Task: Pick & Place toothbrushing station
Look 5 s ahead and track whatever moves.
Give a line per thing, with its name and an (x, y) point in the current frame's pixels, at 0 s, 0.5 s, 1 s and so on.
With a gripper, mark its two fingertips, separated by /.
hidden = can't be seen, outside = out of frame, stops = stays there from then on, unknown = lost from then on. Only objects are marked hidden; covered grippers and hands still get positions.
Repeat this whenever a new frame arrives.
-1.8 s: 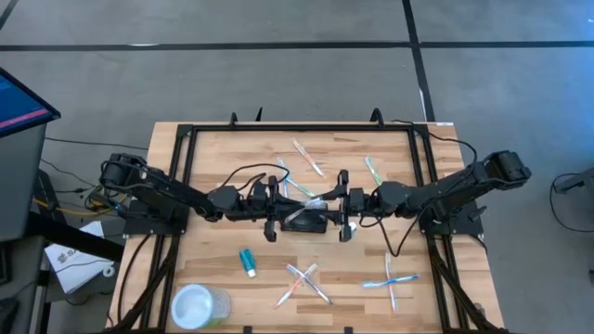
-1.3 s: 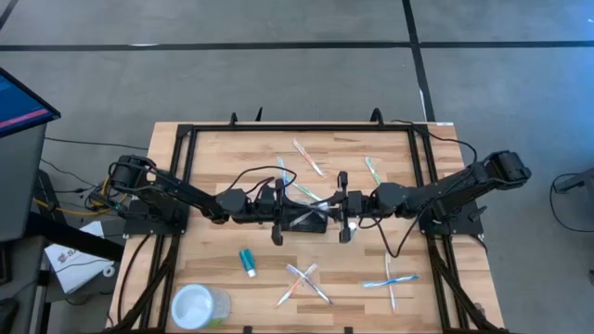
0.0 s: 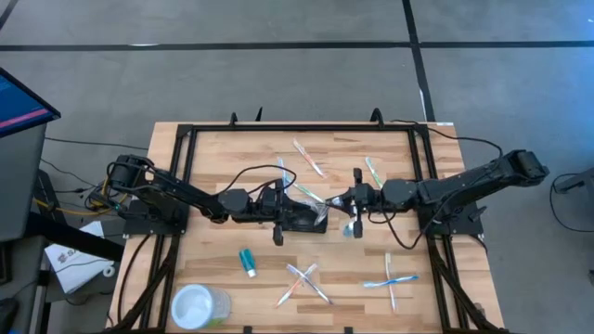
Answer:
robot's right gripper: (326, 202)/(326, 202) (324, 204)/(324, 203) (317, 210)/(317, 209) (317, 213)/(317, 210) (317, 215)/(318, 207) (326, 210)/(327, 199) (342, 206)/(344, 195) (355, 217)/(356, 207) (358, 226)/(359, 215) (356, 229)/(359, 217) (351, 232)/(355, 218)

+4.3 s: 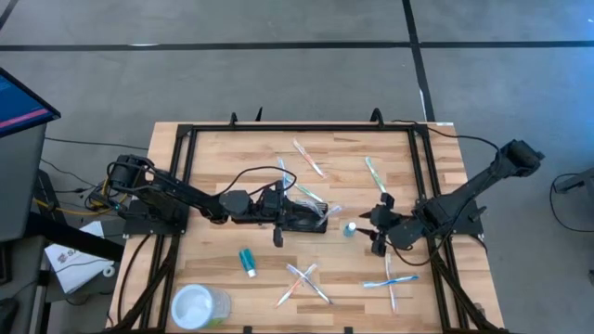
teal toothpaste tube with white cap: (350, 229) (350, 229) (350, 229) (348, 230) (343, 231) (330, 230) (319, 227) (310, 221) (303, 216) stops
robot's left gripper: (310, 211)/(310, 214) (310, 211)/(310, 215) (310, 210)/(310, 214) (310, 211)/(310, 214) (310, 211)/(310, 215) (310, 213)/(310, 217) (305, 216)/(305, 219) (288, 215)/(287, 216) stops
robot's right gripper: (357, 228)/(360, 217) (353, 231)/(357, 217) (350, 232)/(354, 219) (348, 229)/(349, 225) (344, 231)/(345, 226) (335, 230)/(335, 225) (319, 223)/(319, 218) (307, 218)/(307, 212) (303, 214)/(303, 209) stops

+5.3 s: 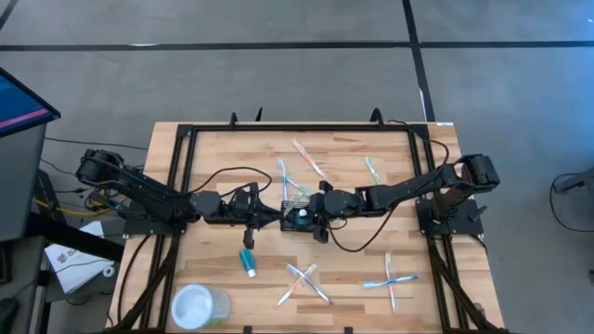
robot's left gripper: (283, 215)/(283, 216) (283, 215)/(283, 216) (283, 215)/(283, 216) (283, 215)/(283, 216) (283, 215)/(283, 216) (283, 218)/(283, 219) (267, 233)/(267, 234) (264, 247)/(263, 253) (263, 254)/(261, 259) (264, 261)/(262, 266) (258, 265)/(256, 270)
robot's right gripper: (300, 216)/(301, 211) (300, 217)/(301, 213) (300, 219)/(302, 212) (301, 218)/(302, 212) (306, 220)/(307, 215) (321, 220)/(321, 213) (336, 225)/(336, 220) (343, 222)/(343, 217) (344, 222)/(344, 217) (347, 221)/(347, 217) (348, 221)/(349, 216)

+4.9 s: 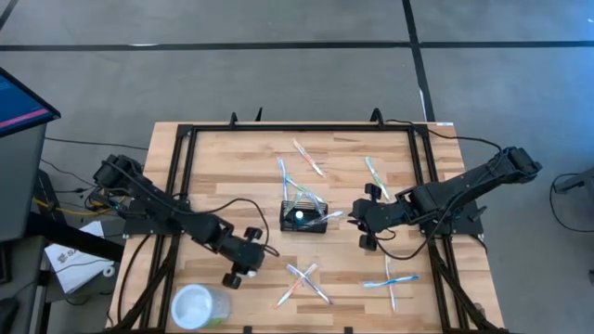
robot's left gripper: (258, 264)/(256, 270) (257, 263)/(254, 268) (260, 269)/(257, 273) (255, 271)/(251, 276) (257, 271)/(248, 278) (255, 270)/(247, 277) (254, 271)/(246, 278) (252, 272)/(246, 277) (253, 270)/(247, 276) (254, 268)/(248, 274) (256, 266)/(252, 270)

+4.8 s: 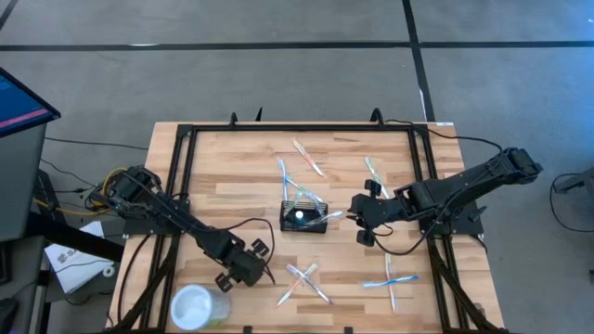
teal toothpaste tube with white cap: hidden hidden hidden hidden (294, 226) (298, 221) (302, 216) (305, 212) stops
robot's left gripper: (256, 267)/(251, 271) (257, 265)/(253, 270) (276, 266)/(273, 272) (305, 243)/(303, 250) (305, 220)/(305, 227) (305, 211)/(306, 217) (310, 209)/(312, 214) (311, 203)/(313, 209) (311, 201)/(313, 207) (312, 202)/(314, 208) (316, 205)/(319, 210)

